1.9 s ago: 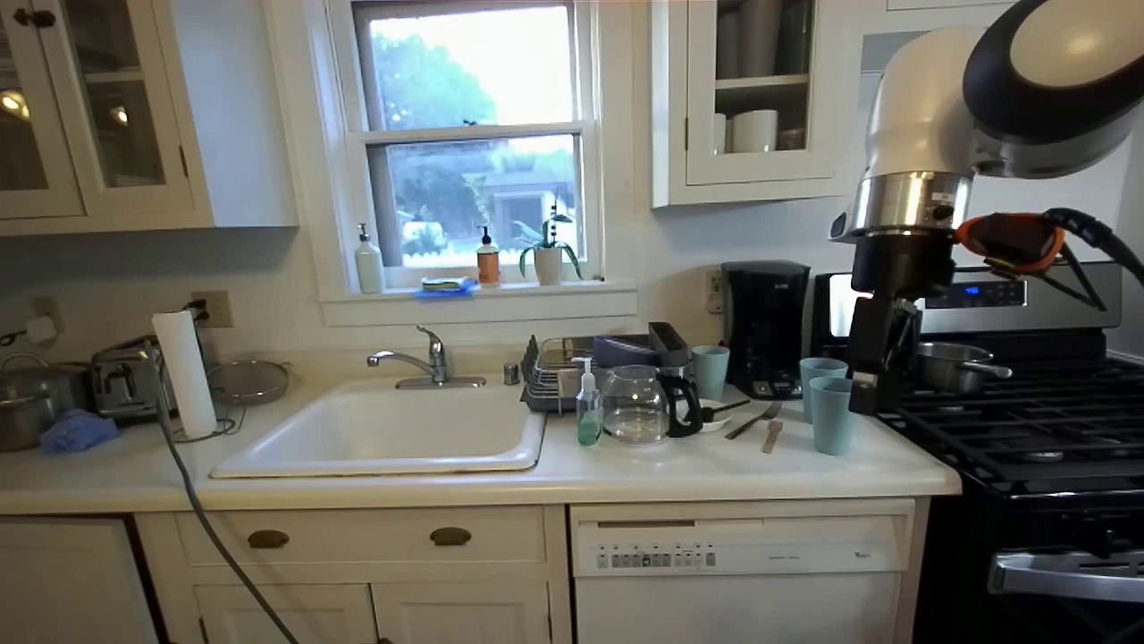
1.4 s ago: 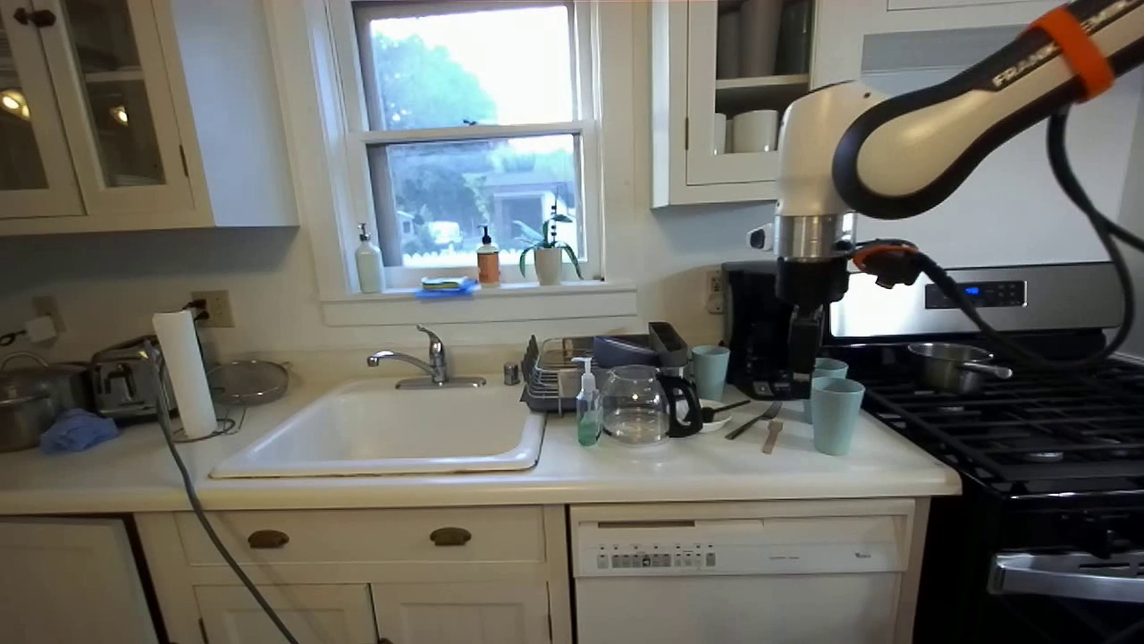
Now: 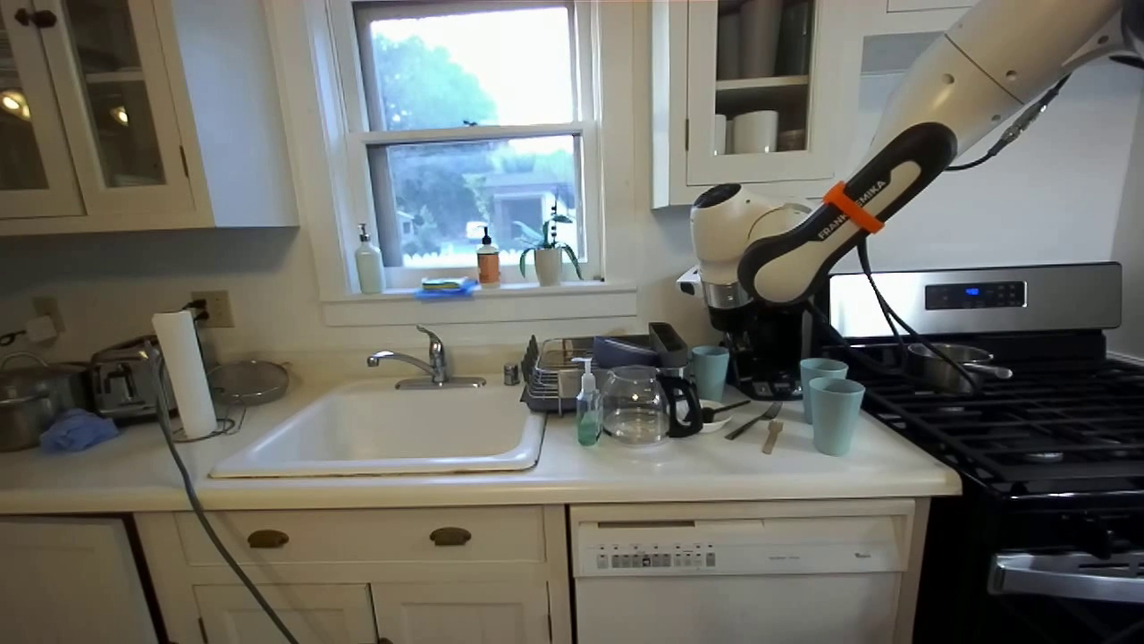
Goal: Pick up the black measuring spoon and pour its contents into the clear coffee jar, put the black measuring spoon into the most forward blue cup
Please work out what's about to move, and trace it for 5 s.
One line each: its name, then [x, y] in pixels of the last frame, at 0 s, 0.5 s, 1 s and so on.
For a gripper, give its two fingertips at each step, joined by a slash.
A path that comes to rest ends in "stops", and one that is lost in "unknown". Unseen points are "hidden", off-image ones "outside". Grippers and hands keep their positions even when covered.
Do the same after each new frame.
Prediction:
black measuring spoon: [720, 410] [720, 410] [720, 410] [720, 410] [720, 410] [718, 405] [707, 382] [696, 359] [682, 347] [659, 365] [653, 361]
gripper: [734, 352]/[743, 383] [737, 374]/[748, 405] [732, 376]/[744, 407] [732, 386]/[740, 407] [732, 392]/[737, 407] [739, 401]/[740, 402] [746, 372]/[746, 373] [729, 328]/[730, 329] [709, 343]/[709, 344] [689, 362]/[688, 363] [677, 360]/[676, 360]

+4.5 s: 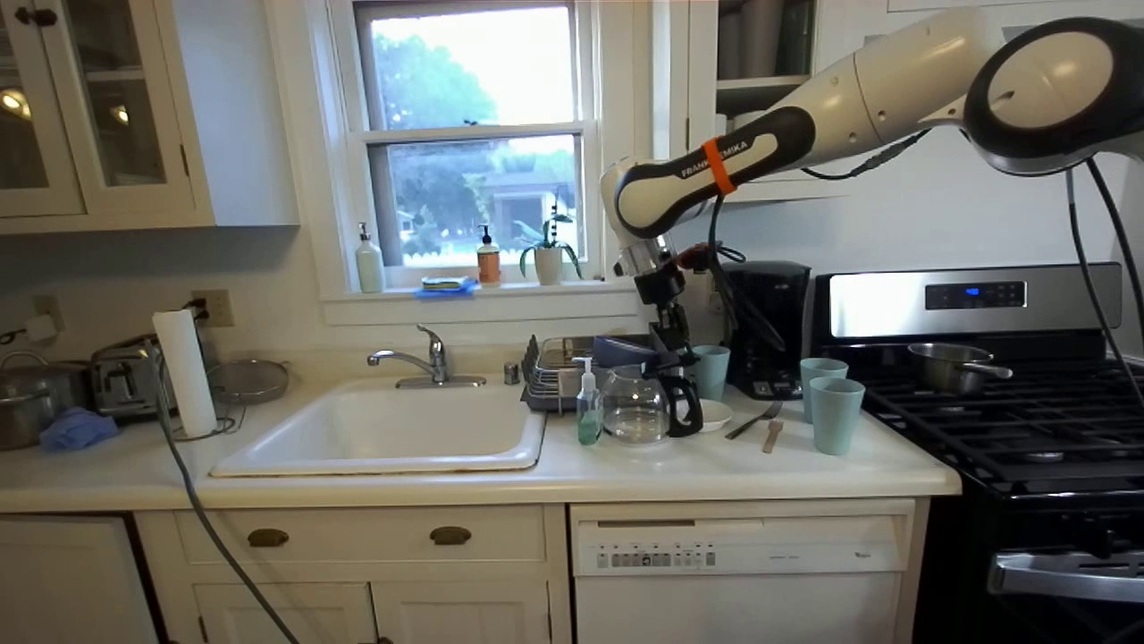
black measuring spoon: [660, 365] [654, 361] [650, 359] [657, 368] [644, 363] [632, 362] [628, 365] [633, 365] [636, 369] stops
gripper: [690, 362]/[690, 363] [677, 360]/[676, 360] [676, 362]/[676, 362] [684, 371]/[684, 371] [670, 362]/[669, 362] [653, 366]/[652, 366] [642, 368]/[640, 368] [647, 370]/[646, 370] [653, 382]/[651, 382] stops

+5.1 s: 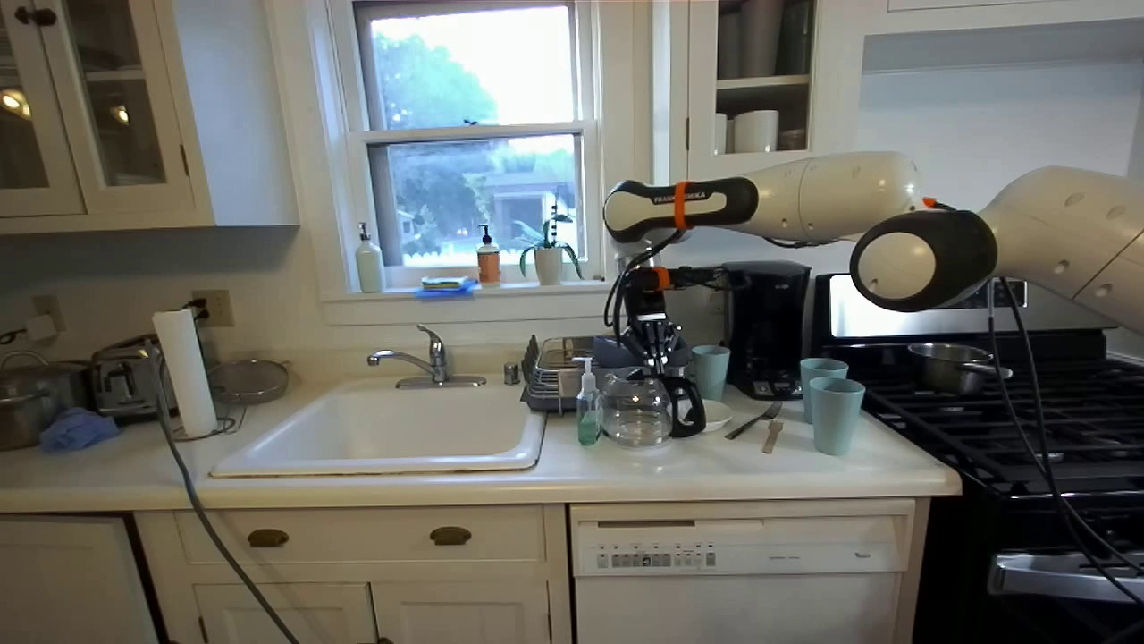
black measuring spoon: [642, 376] [647, 376] [651, 374] [655, 360] [650, 318] [700, 280] [750, 280] [782, 306] [801, 331] [809, 341] [820, 356]
gripper: [661, 378]/[660, 378] [666, 369]/[664, 370] [668, 362]/[666, 363] [662, 343]/[661, 344] [643, 311]/[642, 313] [705, 275]/[704, 276] [772, 277]/[771, 279] [797, 303]/[797, 305] [816, 325]/[816, 326] [823, 333]/[822, 335] [832, 343]/[831, 345]

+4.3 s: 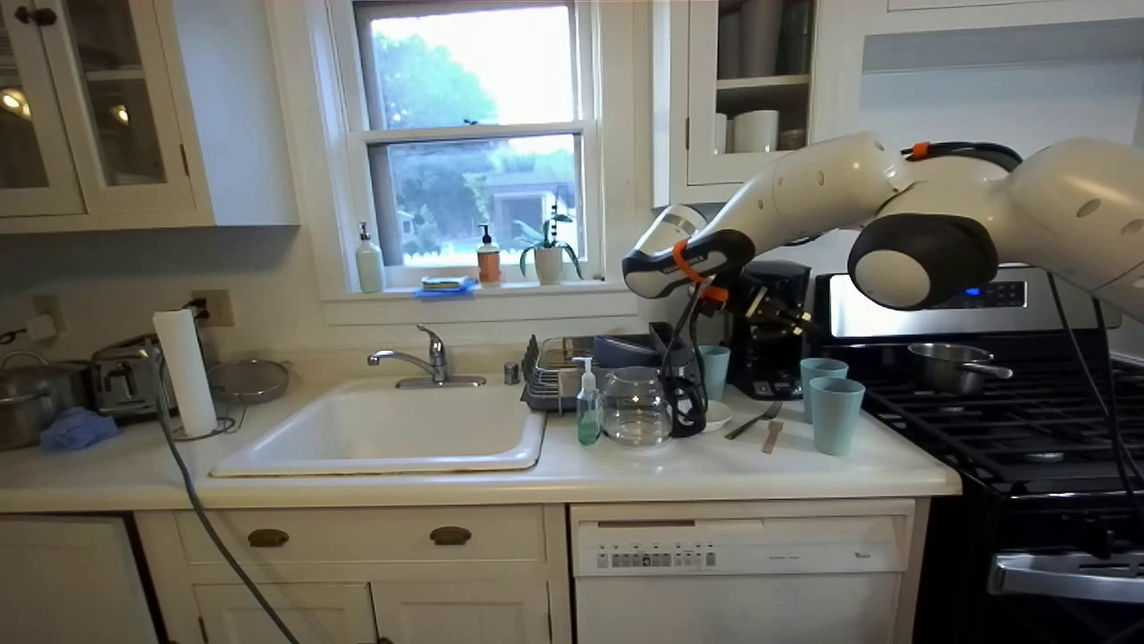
black measuring spoon: [804, 334] [815, 349] [826, 364] [835, 376] [836, 379] [836, 381] hidden hidden hidden hidden hidden
gripper: [821, 329]/[820, 331] [827, 339]/[826, 341] [837, 351]/[835, 353] [839, 370]/[838, 371] [841, 372]/[840, 374] [841, 376]/[839, 377] [842, 380]/[835, 385] [840, 364]/[809, 380] [822, 355]/[784, 370] [788, 344]/[746, 357] [756, 330]/[724, 344]

